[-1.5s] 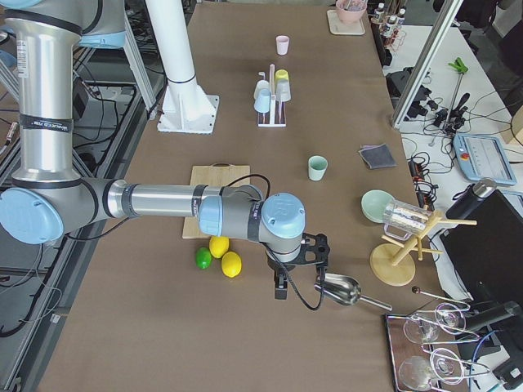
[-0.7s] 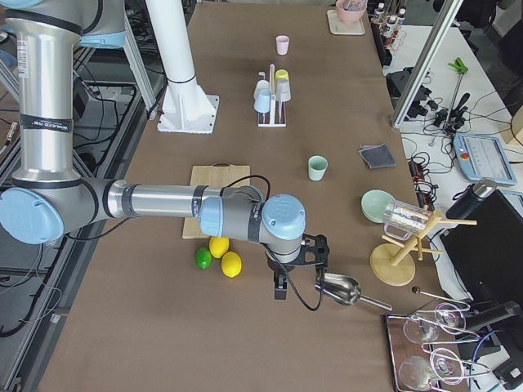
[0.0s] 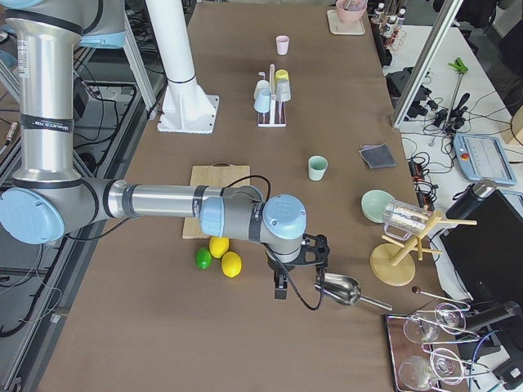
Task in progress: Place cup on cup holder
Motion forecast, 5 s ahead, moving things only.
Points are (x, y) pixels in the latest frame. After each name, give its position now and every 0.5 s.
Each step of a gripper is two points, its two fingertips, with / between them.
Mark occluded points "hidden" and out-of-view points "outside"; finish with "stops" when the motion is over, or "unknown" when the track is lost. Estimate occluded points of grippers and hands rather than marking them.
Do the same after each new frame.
robot's left gripper: outside outside outside outside outside (299, 2)/(296, 12) (307, 12)/(303, 22) (312, 12)/(306, 21) (311, 21)/(303, 30) (308, 32)/(300, 41) (300, 36)/(290, 41)
robot's right gripper: (282, 260)/(281, 291) (282, 260)/(281, 291) (283, 258)/(282, 289) (287, 246)/(289, 276) (301, 223)/(306, 250) (318, 180)/(325, 202) (326, 153)/(332, 172) (345, 146)/(350, 163) (350, 147)/(354, 164) (344, 151)/(347, 168) (339, 160)/(343, 176)

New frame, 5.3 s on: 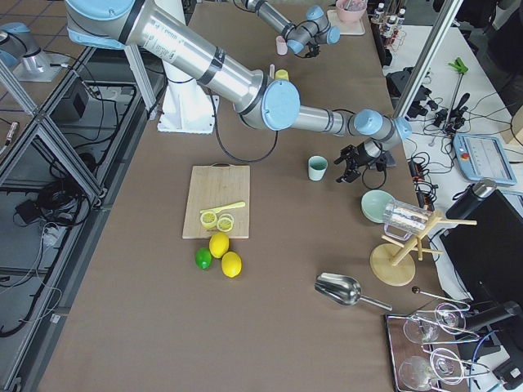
mint green cup: (317, 168) (317, 168) (317, 168) (317, 168) (317, 168) (317, 168) (317, 168) (323, 156) (335, 137) (343, 126) (351, 116)
pink cup: (282, 45) (282, 45) (282, 45) hidden hidden hidden hidden hidden (311, 32) (303, 29) (296, 26)
robot's left gripper: (297, 37)/(286, 40) (292, 40)/(282, 43) (288, 42)/(278, 45) (286, 39)/(275, 42) (284, 38)/(273, 41) (283, 38)/(272, 41) (284, 37)/(276, 39) (296, 28)/(287, 31) (311, 28)/(301, 32) (316, 29)/(305, 35) (305, 24)/(294, 33)
robot's right gripper: (335, 163)/(338, 180) (330, 162)/(330, 179) (324, 161)/(324, 177) (320, 162)/(321, 179) (317, 164)/(318, 180) (315, 164)/(315, 181) (314, 165)/(314, 179) (318, 157)/(318, 169) (332, 135)/(334, 147) (349, 120)/(353, 133) (356, 108)/(363, 121)

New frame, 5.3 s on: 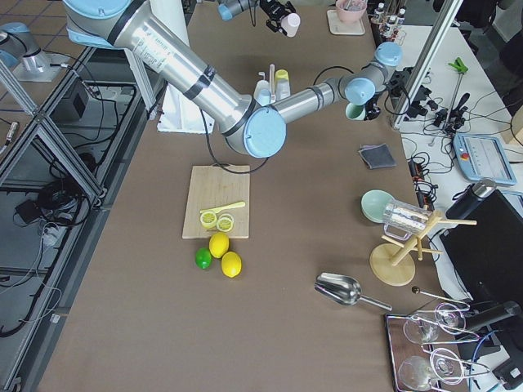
mint green cup: (356, 110) hidden hidden hidden hidden (296, 80) (296, 81) (294, 82) (290, 83) (287, 84) (286, 87)
pink cup: (291, 24) (275, 42) (263, 55) (261, 58) (261, 60) (261, 62) (261, 74) (261, 80) stops
robot's left gripper: (296, 26)/(286, 36) (280, 44)/(271, 52) (268, 57)/(259, 64) (268, 60)/(259, 67) (268, 62)/(260, 69) (268, 64)/(259, 72) (268, 62)/(257, 73) (271, 51)/(260, 61) (295, 38)/(284, 50) (320, 24)/(310, 36) (327, 7)/(320, 18)
robot's right gripper: (358, 105)/(366, 118) (360, 81)/(370, 93) (347, 70)/(359, 80) (321, 64)/(334, 72) (303, 62)/(316, 70) (291, 71)/(303, 79) (292, 75)/(304, 82) (290, 73)/(302, 80) (286, 74)/(297, 82) stops

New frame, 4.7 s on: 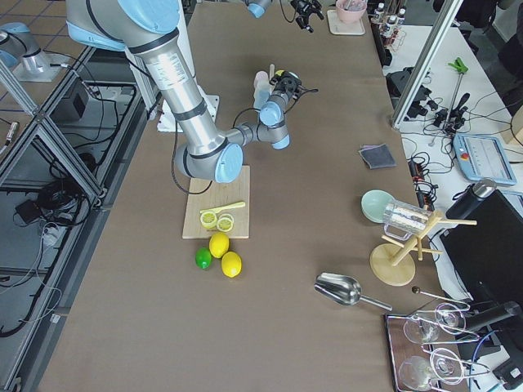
mint green cup: (287, 84) (286, 90) (284, 96) stops
robot's left gripper: (326, 16)/(316, 27) outside/(319, 10) outside/(314, 4) outside/(309, 0) outside/(308, 2) outside/(306, 2) outside stops
robot's right gripper: (285, 76)/(297, 84) (284, 78)/(296, 86) (283, 79)/(295, 87) (285, 74)/(302, 85) (322, 81)/(339, 94) (347, 101)/(359, 117) (332, 118)/(339, 136) (326, 159)/(331, 175) (302, 198)/(304, 220) (284, 240)/(283, 268) (309, 255)/(308, 284)

